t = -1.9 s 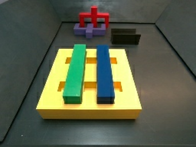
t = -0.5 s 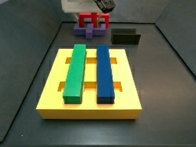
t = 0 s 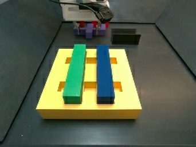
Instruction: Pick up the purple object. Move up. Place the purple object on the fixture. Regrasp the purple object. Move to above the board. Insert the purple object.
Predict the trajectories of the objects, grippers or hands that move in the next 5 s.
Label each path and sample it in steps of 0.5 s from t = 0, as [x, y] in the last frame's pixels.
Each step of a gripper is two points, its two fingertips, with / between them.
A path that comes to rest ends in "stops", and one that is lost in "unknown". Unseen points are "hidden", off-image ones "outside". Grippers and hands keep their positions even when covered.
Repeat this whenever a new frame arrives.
purple three-legged block: [90, 30] [88, 30] [88, 30] [87, 30] [87, 24] [88, 20] [97, 13] [106, 14] [116, 15] [123, 19] [126, 26]
robot gripper: [79, 34]/[97, 35] [84, 36]/[92, 36] [83, 36]/[91, 36] [82, 35]/[90, 35] [82, 29]/[90, 29] [83, 25]/[92, 25] [92, 16]/[102, 17] [101, 15]/[111, 15] [111, 13]/[121, 13] [119, 17]/[130, 17] [122, 25]/[132, 25]

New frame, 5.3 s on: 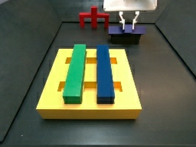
robot gripper: [123, 30]/[133, 30] [124, 25]/[139, 25] [125, 21]/[146, 21] [126, 19]/[147, 19] [126, 18]/[147, 17] [125, 18]/[146, 16] [121, 22]/[143, 20] [119, 26]/[140, 25] [118, 30]/[138, 29] [117, 31]/[136, 31] [119, 31]/[134, 31]

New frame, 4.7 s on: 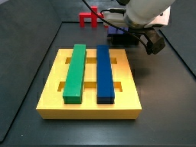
purple three-legged block: [126, 31] [126, 30] [126, 29] [126, 29] [126, 28] hidden hidden hidden hidden [94, 1] [93, 19]
robot gripper: [116, 32]/[136, 31] [120, 30]/[133, 30] [122, 30]/[132, 30] [122, 29]/[132, 29] [122, 29]/[132, 29] outside outside outside outside outside [81, 14]/[103, 14]

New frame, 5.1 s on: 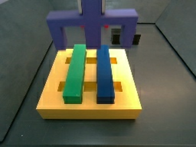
purple three-legged block: [92, 23] [93, 49] [92, 59] [90, 60] [89, 63] [87, 66] [87, 68] [88, 71] [89, 73] [88, 73] [87, 72]
robot gripper: [81, 14]/[103, 14] [83, 43]/[104, 42] [82, 54]/[102, 53] [80, 56]/[100, 56] [79, 59]/[98, 58] [77, 62]/[97, 61] [78, 64]/[97, 63] [79, 67]/[98, 67] [81, 69]/[99, 68] [79, 69]/[98, 68] [78, 68]/[97, 68]

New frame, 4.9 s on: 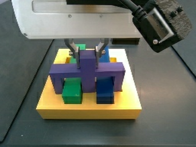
purple three-legged block: [87, 72] [87, 72] [90, 72] [89, 72] [89, 72] [88, 72] [88, 72] [88, 72] [89, 74] [91, 73] [91, 72]

